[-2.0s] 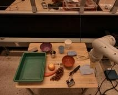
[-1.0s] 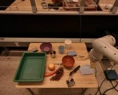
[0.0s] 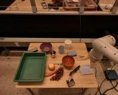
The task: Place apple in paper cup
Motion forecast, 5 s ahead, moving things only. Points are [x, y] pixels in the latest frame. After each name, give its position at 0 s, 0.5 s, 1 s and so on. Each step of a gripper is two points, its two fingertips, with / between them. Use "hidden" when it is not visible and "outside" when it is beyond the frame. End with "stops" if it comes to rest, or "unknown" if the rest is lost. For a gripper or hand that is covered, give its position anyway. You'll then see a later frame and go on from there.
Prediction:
robot's right gripper: [91, 67]/[88, 56] [90, 67]/[88, 56] [88, 61]/[85, 51] [76, 52]/[71, 43] [72, 56]/[64, 48] [71, 62]/[62, 55] [68, 59]/[57, 54] [59, 60]/[48, 60] [58, 63]/[48, 64] [57, 63]/[47, 65] [56, 64]/[46, 66]

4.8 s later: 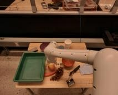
yellow-red apple: [51, 67] [51, 67] [51, 67] [51, 67] [53, 63] [55, 59] [55, 57] [57, 55] [61, 50] [65, 45] [69, 40]
robot's right gripper: [56, 64]/[46, 66] [56, 65]/[46, 66] [56, 65]/[47, 66] [54, 66]/[47, 67] [51, 67]/[50, 67] [53, 61]/[52, 61] [54, 57]/[53, 57] [54, 57]/[53, 57] [59, 50]/[58, 50] [65, 43]/[65, 42] [68, 40]/[67, 40]

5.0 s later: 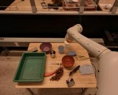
robot's right gripper: [68, 40]/[67, 40] [68, 39]/[68, 39] [69, 38]/[68, 38] [68, 39]/[67, 39] [68, 39]/[67, 39] [67, 39]/[66, 39] [67, 39]/[66, 39] [70, 40]/[65, 39] [71, 40]/[64, 39] stops

